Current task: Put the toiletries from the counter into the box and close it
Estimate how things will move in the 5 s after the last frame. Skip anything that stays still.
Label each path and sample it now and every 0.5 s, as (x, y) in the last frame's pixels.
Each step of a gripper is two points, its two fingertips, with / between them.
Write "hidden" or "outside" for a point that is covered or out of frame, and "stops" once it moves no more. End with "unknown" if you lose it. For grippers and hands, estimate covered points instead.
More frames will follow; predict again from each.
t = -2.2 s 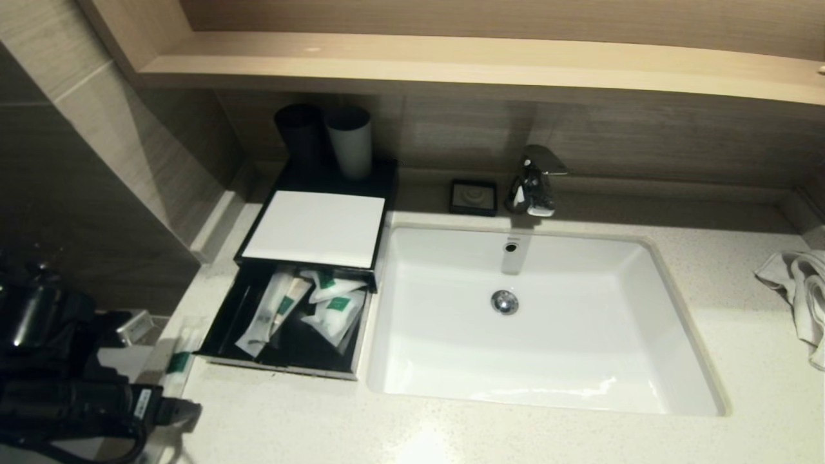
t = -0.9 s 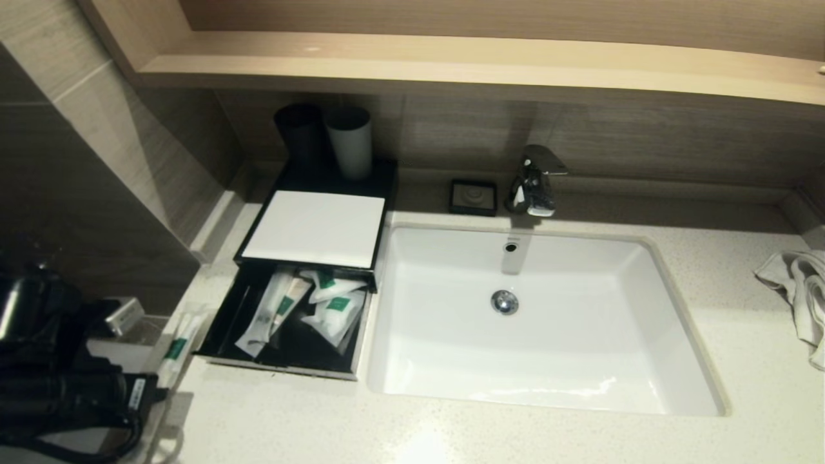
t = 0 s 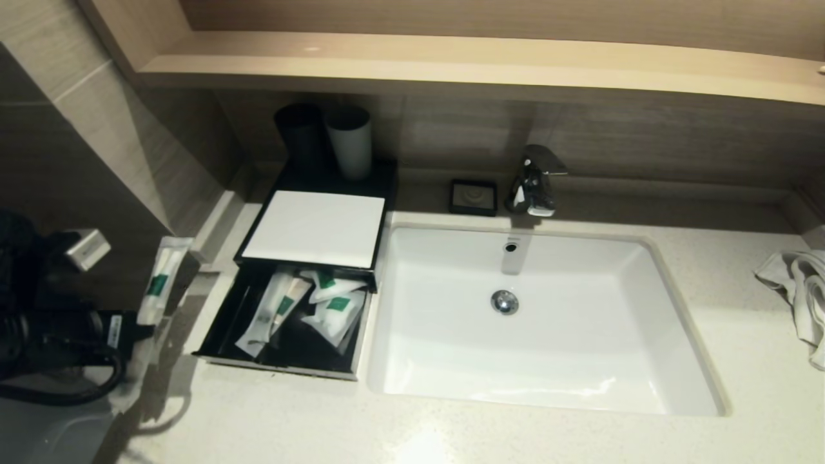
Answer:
long white toiletry packet with green label: (148, 322) (162, 313) (181, 310) (203, 311) (229, 312) (255, 306) (252, 317) (249, 328) (251, 330) (259, 318) (266, 306)
robot's left gripper: (138, 332)/(141, 332) (151, 321)/(154, 321) (171, 315)/(174, 315) (193, 318)/(196, 318) (226, 313)/(228, 313) (248, 309)/(250, 309) (251, 316)/(253, 316) (234, 334)/(237, 334) (247, 336)/(250, 336) (264, 321)/(267, 321) (279, 306)/(281, 306)

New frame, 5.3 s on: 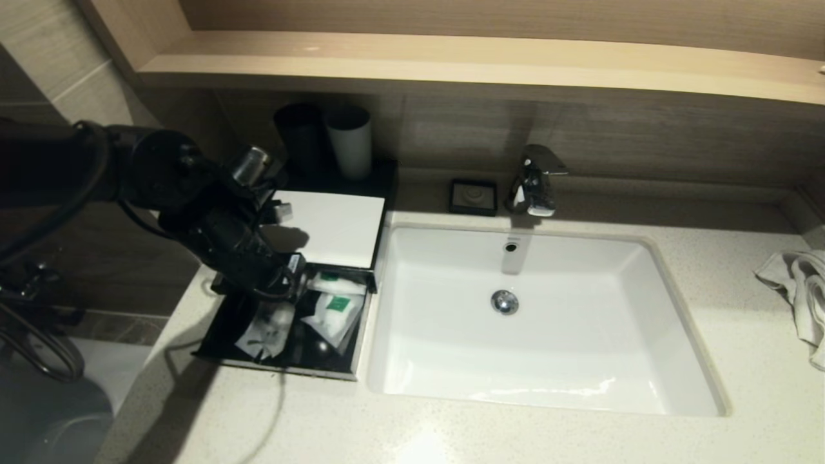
long white toiletry packet with green label: (271, 299) (269, 298) (267, 297) (260, 292) (256, 291) (258, 293) (258, 293) (258, 293) (258, 293) (258, 292) (261, 283)
robot's left gripper: (284, 300)/(287, 300) (286, 295)/(289, 295) (282, 291)/(296, 291) (261, 281)/(307, 283) (232, 278)/(283, 279) (208, 319)/(210, 319) (198, 375)/(200, 375) (212, 389)/(213, 389) (224, 386)/(225, 387) (236, 372)/(238, 372) (254, 350)/(255, 350)

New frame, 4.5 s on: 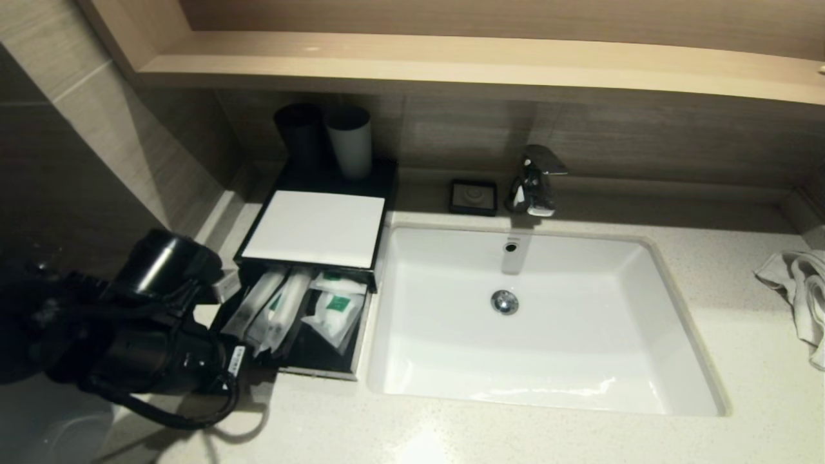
long white toiletry packet with green label: (258, 293) (260, 284) (264, 270) hidden hidden hidden hidden hidden hidden hidden hidden
black box drawer: (289, 317) (293, 304) (300, 287) (306, 271) (310, 259) (314, 250) stops
robot's left gripper: (236, 374)/(237, 374) (253, 351)/(254, 351) (263, 330)/(264, 330) (271, 312)/(273, 312) (279, 297)/(280, 296) (285, 286)/(286, 286) (286, 277)/(288, 276) (271, 289)/(272, 288) (247, 308)/(249, 307) (224, 304)/(226, 304) (217, 313)/(219, 313)

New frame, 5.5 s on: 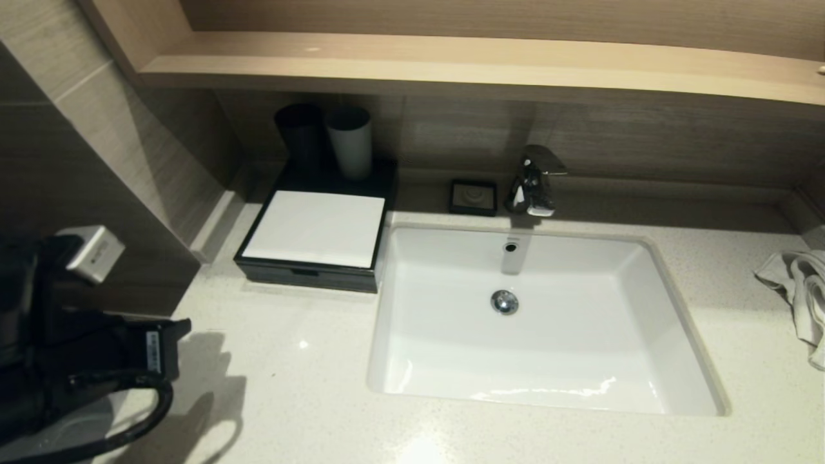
robot's left gripper: (180, 323)/(182, 323) (109, 347)/(111, 347) (15, 411)/(18, 411) outside outside outside stops

